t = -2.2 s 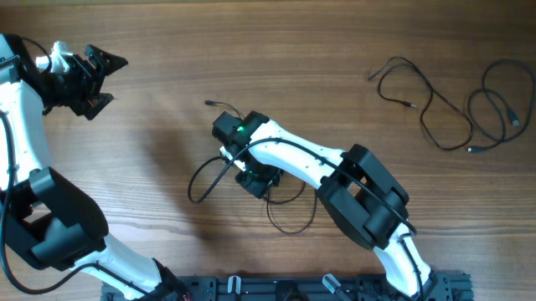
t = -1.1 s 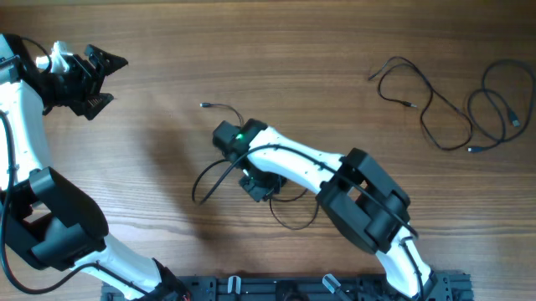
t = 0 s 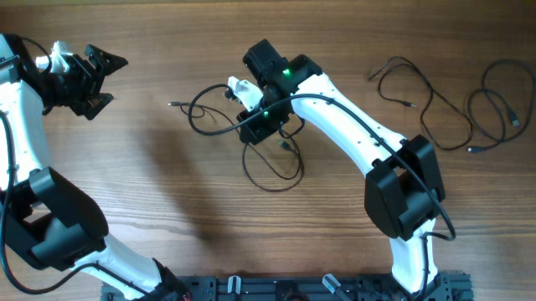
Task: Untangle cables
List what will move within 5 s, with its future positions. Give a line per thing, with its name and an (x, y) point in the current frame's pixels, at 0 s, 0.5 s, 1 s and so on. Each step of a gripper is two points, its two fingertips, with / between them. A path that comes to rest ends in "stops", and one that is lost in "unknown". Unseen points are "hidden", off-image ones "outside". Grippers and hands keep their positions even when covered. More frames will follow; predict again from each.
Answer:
thin black cable: (255, 148) (251, 150) (249, 150) (249, 150) (249, 150) (250, 152) (248, 152) (242, 151) (233, 152) (231, 153) (238, 162)
robot's left gripper: (114, 96)/(127, 63) (114, 96)/(127, 63) (108, 88)/(122, 57) (132, 107)/(152, 77) (183, 110)/(202, 101) (183, 110)/(194, 105) (214, 94)/(214, 94) (201, 90)/(208, 87) (178, 100)/(194, 92) (194, 96)/(198, 94) (231, 96)/(231, 96)
robot's right gripper: (242, 138)/(242, 138) (219, 145)/(244, 136) (263, 115)/(294, 117) (299, 106)/(332, 111) (310, 102)/(344, 107) (316, 102)/(351, 107) (309, 153)/(315, 156) (282, 164)/(285, 166) (266, 153)/(271, 156) stops

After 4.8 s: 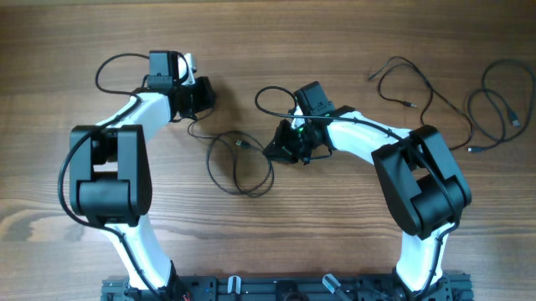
thin black cable: (233, 154) (244, 171) (245, 179) (244, 172) (233, 166) (211, 151) (202, 145) (200, 147) (195, 144) (189, 138) (200, 122)
robot's left gripper: (218, 95)/(218, 95) (239, 111)/(239, 111) (234, 127)/(234, 127) (226, 111)/(226, 111) (189, 85)/(189, 85) (132, 41)/(132, 41) (160, 61)/(160, 61) (157, 60)/(157, 60) (155, 62)/(156, 58) (149, 72)/(149, 41) (151, 106)/(148, 70)
robot's right gripper: (265, 153)/(270, 157) (266, 149)/(269, 151) (257, 136)/(274, 141) (228, 159)/(256, 145) (211, 150)/(239, 124) (199, 131)/(222, 107) (183, 148)/(203, 126) (182, 168)/(203, 146) (182, 172)/(187, 165) (201, 160)/(201, 160) (205, 110)/(205, 110)

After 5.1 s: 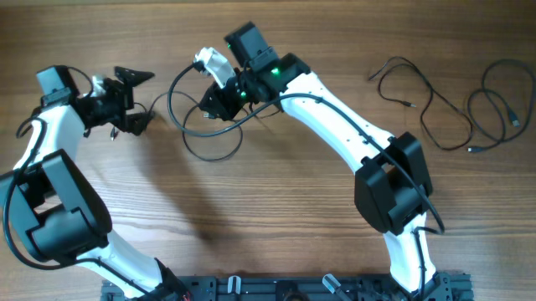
thin black cable: (203, 118) (226, 102) (291, 83) (318, 88) (327, 96) (330, 100) stops
robot's left gripper: (156, 112)/(155, 76) (150, 111)/(155, 77) (144, 88)/(138, 59) (161, 88)/(160, 60) (185, 103)/(194, 73) (195, 108)/(211, 79) stops
robot's right gripper: (201, 106)/(201, 106) (221, 72)/(221, 71) (304, 13)/(304, 13) (360, 40)/(360, 40) (357, 73)/(358, 73) (362, 94)/(369, 93) (346, 92)/(383, 84) (339, 47)/(377, 39) (339, 42)/(377, 34) stops

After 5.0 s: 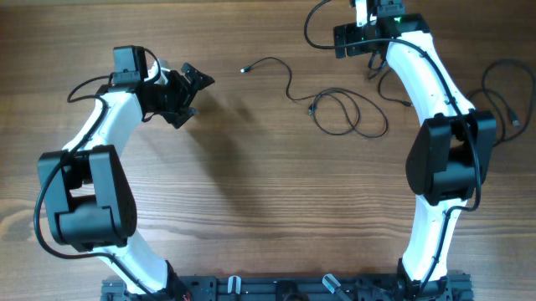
robot's right gripper: (339, 42)/(377, 34) (342, 29)/(383, 20) outside (419, 17)/(491, 3) (448, 118)/(527, 104) (432, 134)/(503, 121) (413, 162)/(474, 150) (410, 155)/(471, 144) (411, 146)/(476, 133) (388, 151)/(444, 141) (376, 156)/(420, 151)

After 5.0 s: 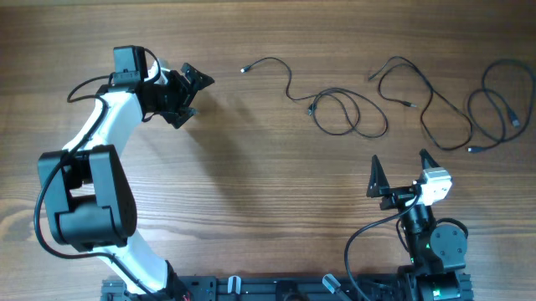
robot's left gripper: (195, 110)/(213, 81) (195, 110)/(213, 81) (195, 110)/(213, 81) (195, 109)/(213, 81) (170, 101)/(197, 73) (165, 139)/(197, 125) (163, 169)/(194, 155) (165, 193)/(197, 177) (153, 169)/(189, 161) (144, 160)/(187, 159) (143, 159)/(188, 160)

